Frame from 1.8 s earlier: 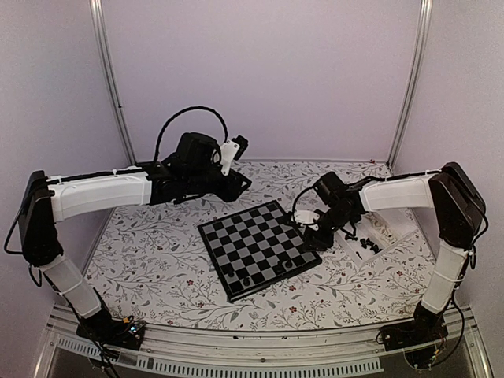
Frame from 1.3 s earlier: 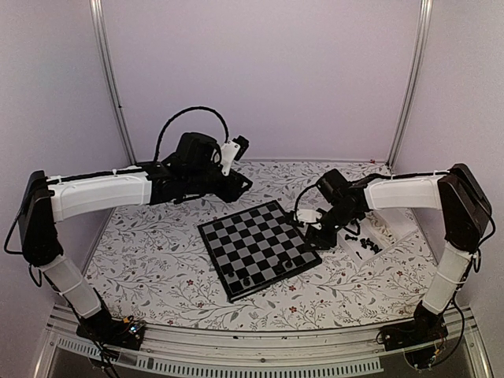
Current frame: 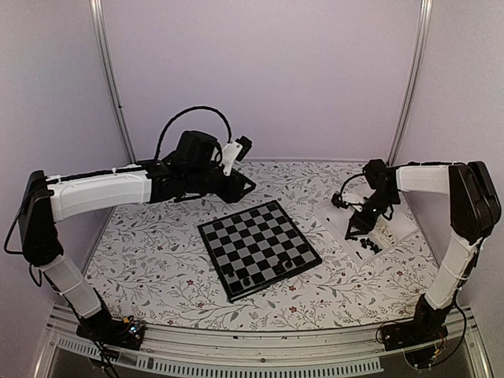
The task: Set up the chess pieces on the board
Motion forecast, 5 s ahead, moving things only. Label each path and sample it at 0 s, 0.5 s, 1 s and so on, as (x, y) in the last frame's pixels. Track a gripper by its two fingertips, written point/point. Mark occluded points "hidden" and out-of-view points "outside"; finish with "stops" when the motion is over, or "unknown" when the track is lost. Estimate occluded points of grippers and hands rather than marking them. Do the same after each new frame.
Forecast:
black chess piece: (350, 238) (350, 238) (350, 238) (349, 237) (335, 172) (327, 158) (322, 153) (312, 157) (291, 175) (283, 206) hidden
robot's left gripper: (243, 179)/(254, 186) (245, 181)/(256, 189) (247, 184)/(258, 192) (248, 184)/(259, 192) (271, 176)/(282, 185) (307, 158)/(322, 168) (316, 151)/(330, 158) (317, 162)/(320, 164) (291, 176)/(293, 178) (279, 230)/(280, 231) (282, 234)/(283, 235)
robot's right gripper: (348, 234)/(352, 226) (349, 243)/(353, 235) (344, 239)/(347, 234) (344, 237)/(346, 234) (328, 165)/(329, 164) (318, 148)/(317, 148) (320, 145)/(318, 146) (322, 148)/(319, 150) (331, 170)/(331, 157) (305, 212)/(299, 192) (297, 232)/(289, 214)

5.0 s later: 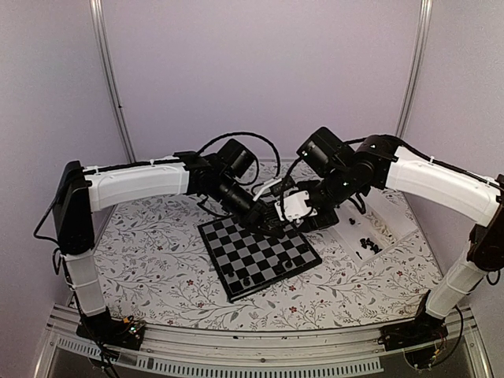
black chess piece: hidden hidden hidden (298, 206) (298, 200) (298, 197) (296, 200) (279, 217) (267, 247) (266, 269) (268, 271)
robot's left gripper: (282, 234)/(283, 235) (283, 237)/(283, 238) (276, 233)/(279, 236) (264, 204)/(270, 215) (277, 191)/(285, 205) (292, 187)/(297, 198) (299, 192)/(301, 194) (284, 198)/(285, 201) (266, 243)/(267, 245) (270, 263)/(271, 265) (271, 266)/(273, 268)
robot's right gripper: (297, 232)/(289, 214) (293, 234)/(288, 223) (291, 228)/(289, 222) (301, 211)/(300, 207) (300, 205)/(298, 202) (299, 206)/(297, 203) (299, 207)/(297, 204) (315, 222)/(314, 210) (324, 204)/(334, 182) (326, 204)/(339, 182) (326, 204)/(339, 182)

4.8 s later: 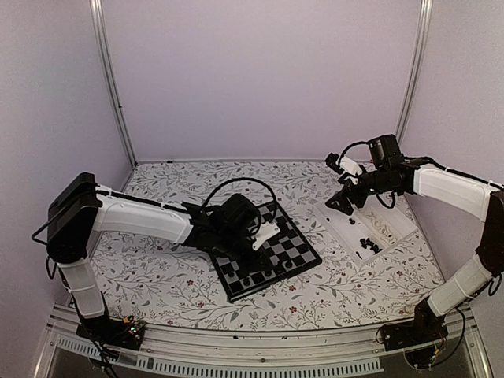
robot's left gripper: (271, 267)/(272, 268) (271, 265)/(273, 269) (268, 264)/(273, 271) (280, 206)/(287, 217) (284, 207)/(291, 217) (283, 209)/(290, 219) stops
robot's right gripper: (326, 204)/(339, 182) (326, 204)/(339, 182) (327, 204)/(339, 182) (358, 187)/(367, 175) (362, 225)/(365, 217) (370, 239)/(371, 230) (365, 247)/(365, 237) (355, 243)/(355, 233) (361, 240)/(360, 230) (358, 246)/(356, 236) (354, 249)/(350, 237)

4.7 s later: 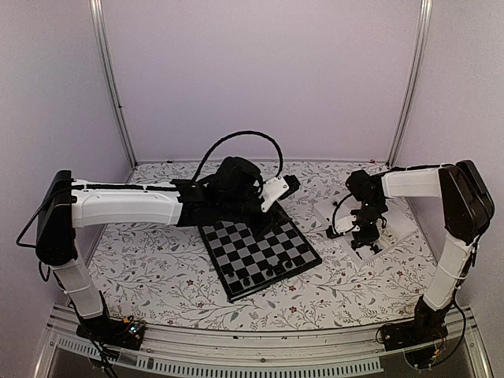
robot's right gripper: (357, 247)/(355, 237) (351, 250)/(347, 238) (343, 253)/(340, 244) (346, 253)/(342, 243) (350, 251)/(348, 242) (349, 250)/(348, 244) (350, 248)/(349, 244) (354, 240)/(353, 234) (350, 228)/(350, 219) (359, 244)/(357, 235) (364, 245)/(362, 237)

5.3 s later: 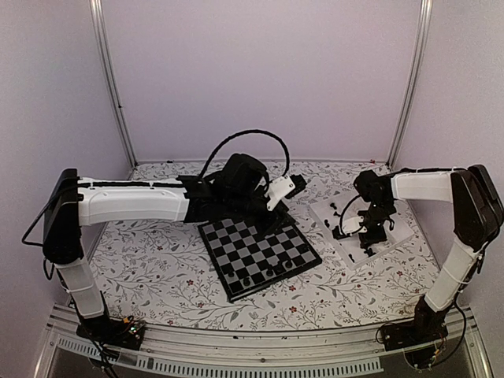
black chess pawn: (363, 245) (364, 243) (327, 239) (292, 240) (292, 244) (292, 249) stops
black chess pawn: (365, 248) (365, 248) (363, 245) (361, 242) (358, 241) (355, 240) (352, 242) (349, 244) (347, 246) (342, 241) (327, 226)
robot's left gripper: (287, 212)/(293, 223) (287, 212)/(293, 223) (272, 200)/(280, 211) (240, 166)/(256, 178) (232, 161)/(250, 172) (233, 162)/(250, 173) (233, 162)/(251, 173) (237, 167)/(254, 178) (255, 177)/(270, 189) (266, 184)/(279, 196) (292, 206)/(303, 213)
robot's right gripper: (365, 246)/(363, 239) (365, 242)/(364, 240) (340, 219)/(340, 216) (294, 243)/(293, 240) (293, 252)/(292, 249) (293, 250)/(291, 247) (294, 254)/(291, 246) (331, 230)/(330, 221) (352, 252)/(354, 244) (348, 247)/(348, 245) (343, 229)/(343, 227)

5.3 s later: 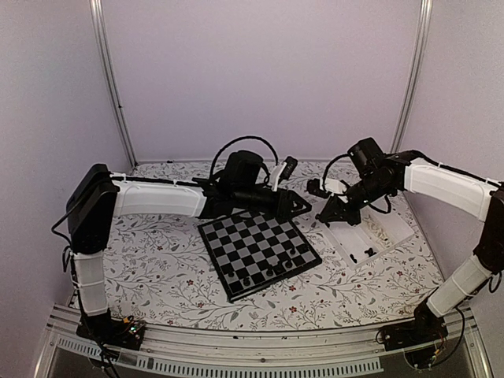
black chess pawn: (318, 217) (308, 219) (307, 217) (304, 219) (297, 234) (294, 241) (294, 241) (293, 241) (293, 241) (290, 242) (288, 243)
robot's left gripper: (302, 206)/(310, 208) (305, 211)/(310, 211) (304, 213)/(308, 213) (303, 209)/(305, 209) (294, 190)/(295, 190) (274, 198)/(280, 198) (282, 214)/(292, 216) (289, 229)/(301, 232) (285, 238)/(297, 242) (283, 239)/(292, 242) (282, 237)/(288, 240)
robot's right gripper: (321, 220)/(321, 218) (310, 220)/(310, 218) (309, 220)/(309, 218) (308, 218)/(308, 210) (322, 202)/(325, 189) (312, 226)/(313, 219) (327, 214)/(332, 207) (331, 216)/(336, 209) stops

